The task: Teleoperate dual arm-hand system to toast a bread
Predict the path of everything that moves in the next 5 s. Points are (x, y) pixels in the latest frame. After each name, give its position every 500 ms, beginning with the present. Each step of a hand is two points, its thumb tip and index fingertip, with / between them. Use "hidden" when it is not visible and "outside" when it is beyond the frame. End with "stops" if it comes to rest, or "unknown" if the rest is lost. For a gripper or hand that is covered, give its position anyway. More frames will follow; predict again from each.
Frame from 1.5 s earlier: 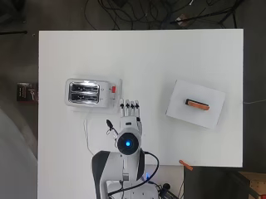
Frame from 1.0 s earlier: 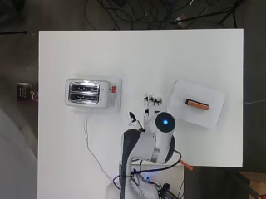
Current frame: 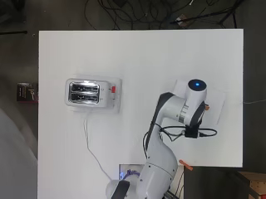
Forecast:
slice of bread: (198, 105) (195, 102) (192, 99) (175, 94) (113, 83) (95, 80) (88, 83) (87, 82) hidden (86, 88) (86, 88)
five-fingered robot hand: (191, 107)/(193, 99) (190, 105)/(193, 97) (189, 103)/(193, 96) (174, 99)/(179, 91) (114, 87)/(117, 78) (93, 83)/(94, 75) (86, 86)/(87, 78) (85, 84)/(85, 77) (85, 88)/(84, 78) (96, 87)/(98, 63) (112, 82)/(123, 62)

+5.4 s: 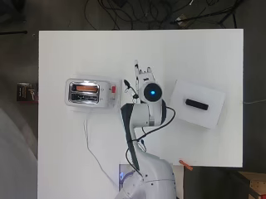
five-fingered robot hand: (126, 81)/(136, 61) (119, 85)/(128, 67) (114, 87)/(121, 69) (114, 88)/(122, 72) (116, 90)/(124, 74) (116, 90)/(124, 74) (116, 89)/(123, 73) (118, 88)/(126, 73) (123, 88)/(130, 71) (112, 86)/(118, 68) (112, 86)/(118, 69)

